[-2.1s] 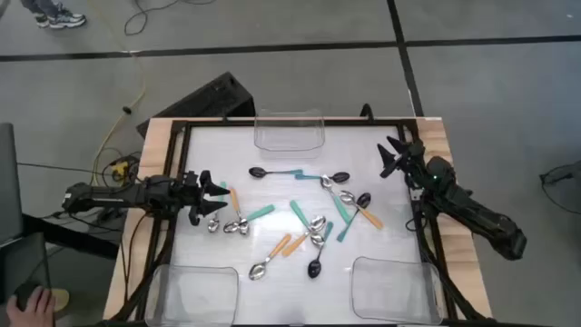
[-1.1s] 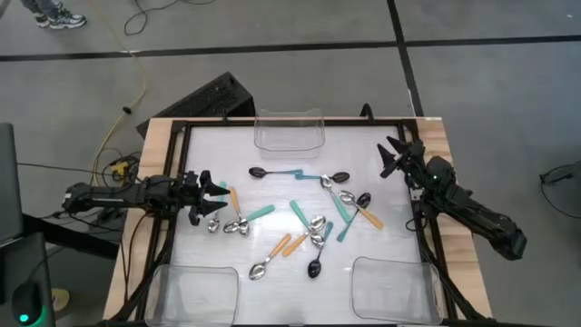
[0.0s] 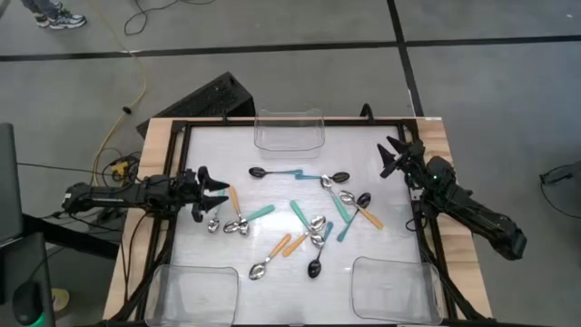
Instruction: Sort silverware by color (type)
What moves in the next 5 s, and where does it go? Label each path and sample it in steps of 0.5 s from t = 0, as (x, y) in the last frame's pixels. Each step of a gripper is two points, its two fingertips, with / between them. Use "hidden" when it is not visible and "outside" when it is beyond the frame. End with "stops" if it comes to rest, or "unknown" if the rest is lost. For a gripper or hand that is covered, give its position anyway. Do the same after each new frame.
robot's left gripper: (229, 187)/(229, 198) (229, 184)/(229, 195) (228, 180)/(229, 190) (226, 174)/(228, 182) (223, 168)/(224, 177) (211, 157)/(213, 168) (206, 146)/(210, 162) (210, 152)/(211, 170) stops
robot's right gripper: (377, 144)/(387, 137) (377, 144)/(387, 137) (378, 143)/(386, 138) (378, 143)/(385, 139) (376, 146)/(382, 139) (388, 143)/(395, 135) (376, 146)/(383, 135) (350, 181)/(355, 168) (368, 201)/(375, 190) (369, 205)/(378, 193) (369, 220)/(379, 204)

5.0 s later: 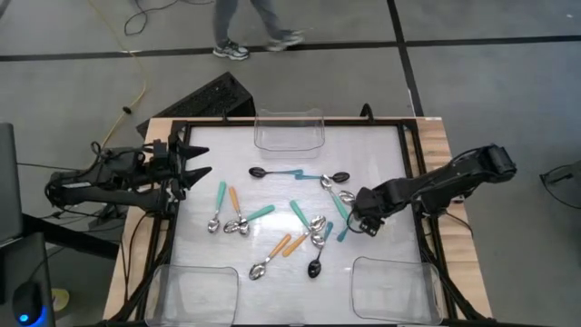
orange-handled silver spoon: (361, 210) (361, 210) (366, 212) (366, 212) (366, 211) (366, 211) (367, 210) (366, 208) (361, 206) (357, 205) (349, 207)
robot's right gripper: (369, 220)/(379, 204) (362, 214)/(371, 199) (362, 216)/(371, 201) (361, 213)/(371, 199) (366, 217)/(376, 202) (368, 220)/(378, 207) (372, 218)/(378, 210) (374, 214)/(376, 212) (369, 214)/(371, 211) (363, 212)/(366, 208) (354, 214)/(356, 210)

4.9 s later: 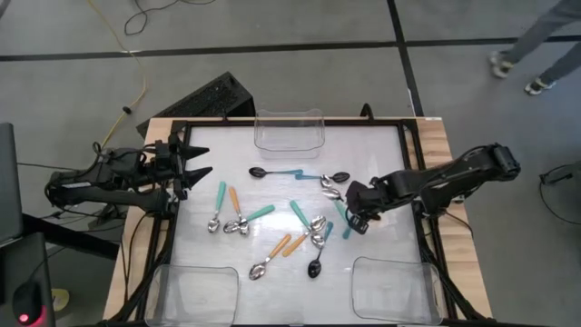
orange-handled silver spoon: (349, 204) (351, 216) (355, 232) (373, 254) (386, 271) (389, 282) (388, 287) stops
robot's right gripper: (355, 212)/(357, 209) (359, 224)/(361, 220) (365, 241)/(367, 237) (382, 265)/(384, 261) (399, 283)/(400, 279) (403, 297)/(403, 292) (402, 293)/(403, 288) (402, 295)/(403, 289) (401, 295)/(402, 289) (400, 293)/(402, 286) (396, 295)/(402, 284)

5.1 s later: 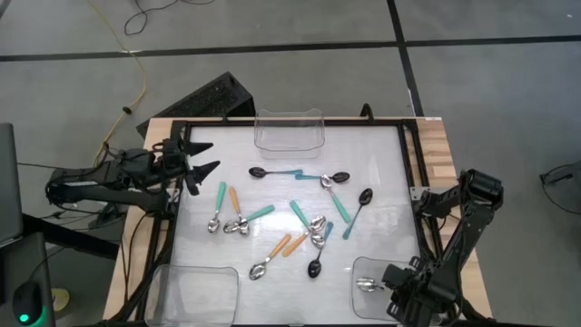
robot's right gripper: (395, 294)/(401, 283) (384, 283)/(388, 275) (354, 232)/(356, 227) (352, 231)/(355, 226) (357, 246)/(359, 242) (357, 249)/(360, 245) (357, 251)/(360, 247) (357, 254)/(360, 249) (354, 248)/(357, 243) (354, 255)/(356, 251) (356, 260)/(359, 256)

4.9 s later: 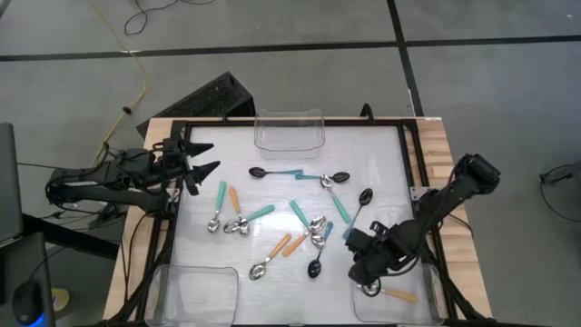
robot's right gripper: (356, 258)/(358, 254) (355, 259)/(357, 254) (330, 237)/(331, 230) (310, 229)/(307, 214) (304, 233)/(301, 220) (301, 225)/(304, 214) (302, 226)/(306, 215) stops

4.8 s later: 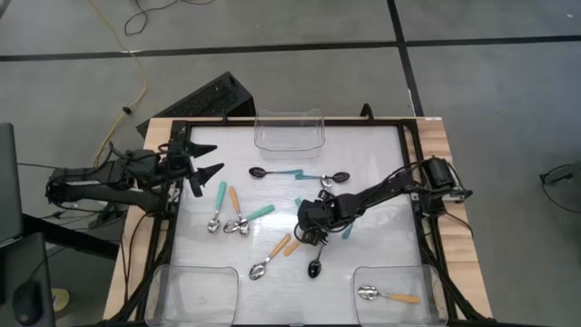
green-handled silver spoon: (311, 222) (309, 221) (302, 215) (296, 209) (290, 197) (288, 159) (289, 130) (285, 128) (287, 131) (292, 137) (296, 136)
robot's right gripper: (305, 224)/(310, 213) (307, 221)/(309, 218) (304, 222)/(306, 219) (303, 219)/(304, 216) (284, 198)/(285, 195) (284, 158)/(286, 155) (285, 131)/(287, 129) (280, 129)/(282, 127) (285, 132)/(286, 130) (289, 139)/(290, 137) (292, 138)/(294, 136)

